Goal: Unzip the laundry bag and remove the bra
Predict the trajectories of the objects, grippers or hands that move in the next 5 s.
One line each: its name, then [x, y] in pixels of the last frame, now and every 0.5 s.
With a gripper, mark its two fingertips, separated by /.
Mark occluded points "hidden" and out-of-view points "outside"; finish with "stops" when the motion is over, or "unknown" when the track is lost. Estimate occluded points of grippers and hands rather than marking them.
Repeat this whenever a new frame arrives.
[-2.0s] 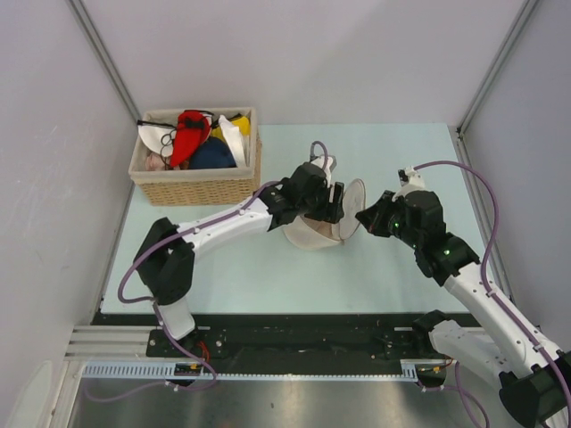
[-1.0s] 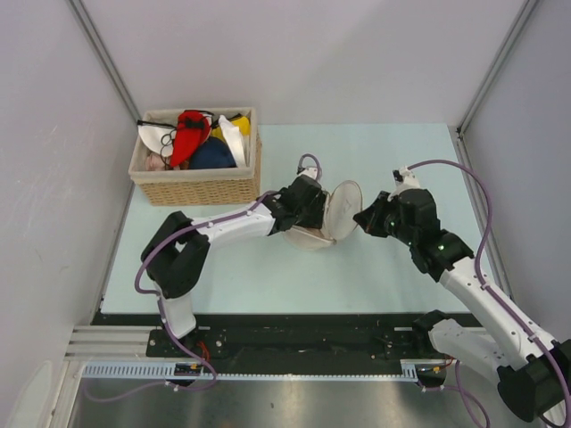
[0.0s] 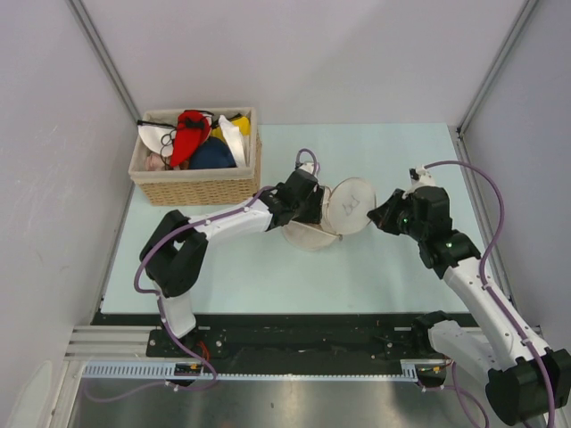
white mesh laundry bag: [327, 218] [329, 218] [331, 218] [335, 219] [339, 223] [337, 226] [337, 227] [337, 228] [335, 228] [331, 221] [330, 221]
robot's left gripper: [305, 212]/[320, 214] [302, 211]/[319, 213] [303, 213]/[319, 215] [305, 212]/[319, 214] [307, 215]/[320, 217] [305, 217]/[328, 226] [304, 222]/[320, 231] [302, 222]/[308, 225] [302, 221]/[302, 221] [318, 214]/[318, 214] [317, 196]/[317, 196]
robot's right gripper: [370, 213]/[370, 213] [377, 216]/[377, 216] [379, 220]/[379, 220] [387, 221]/[387, 221] [392, 225]/[392, 225] [393, 226]/[393, 226] [393, 226]/[393, 226] [394, 227]/[394, 227] [393, 227]/[393, 227] [394, 227]/[394, 227] [389, 222]/[389, 222]

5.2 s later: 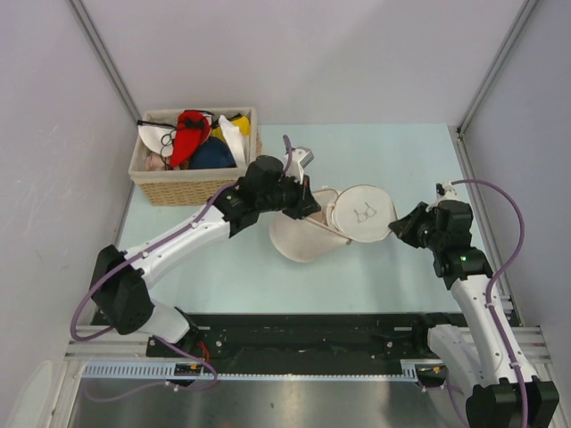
white mesh laundry bag: [329, 224] [333, 226] [325, 228] [311, 245] [314, 243] [315, 243] [317, 238] [321, 226] [319, 229] [330, 212] [345, 210]
pale pink bra: [310, 226] [312, 228] [306, 233] [295, 251] [297, 251] [298, 251] [301, 242] [314, 221] [326, 225] [329, 206] [339, 195]
robot's left gripper: [319, 206]/[319, 206] [310, 213]/[321, 219] [307, 213]/[318, 219] [299, 202]/[319, 213] [310, 235]/[323, 240] [293, 238]/[310, 245] [304, 236]/[304, 236] [319, 186]/[319, 186] [355, 210]/[355, 210] [346, 156]/[346, 156] [378, 206]/[378, 206]
robot's right gripper: [392, 225]/[392, 225] [393, 225]/[393, 225] [385, 224]/[385, 224] [368, 231]/[368, 231] [370, 229]/[370, 229] [372, 229]/[372, 229] [376, 228]/[376, 228] [368, 231]/[368, 231] [352, 226]/[352, 226] [370, 228]/[370, 228] [362, 224]/[362, 224]

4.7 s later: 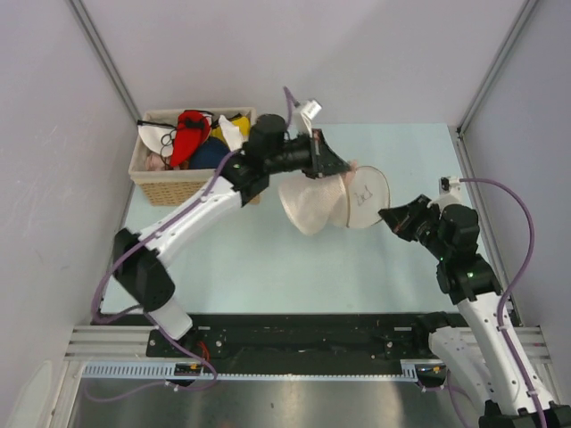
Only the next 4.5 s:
white mesh laundry bag: [332, 199] [355, 219] [363, 231] [360, 234] [360, 236] [364, 238] [367, 239] [365, 235] stops
pale pink bra: [327, 193] [348, 197] [345, 176] [259, 125] [195, 98] [191, 120] [189, 137] [185, 139] stops
robot's left gripper: [351, 168]/[351, 168] [376, 181]/[376, 181] [361, 145]/[361, 145] [229, 58]/[229, 58] [170, 34]/[170, 34] [175, 107]/[175, 107] [167, 140]/[167, 140] [152, 128]/[168, 114] [172, 125]/[201, 113] [200, 172]/[231, 169]
robot's right gripper: [380, 212]/[380, 212] [379, 221]/[379, 221] [379, 234]/[379, 234] [375, 234]/[375, 234] [376, 235]/[376, 235] [370, 233]/[370, 233] [368, 229]/[368, 229] [374, 224]/[374, 224] [378, 218]/[388, 223] [412, 194]/[440, 210]

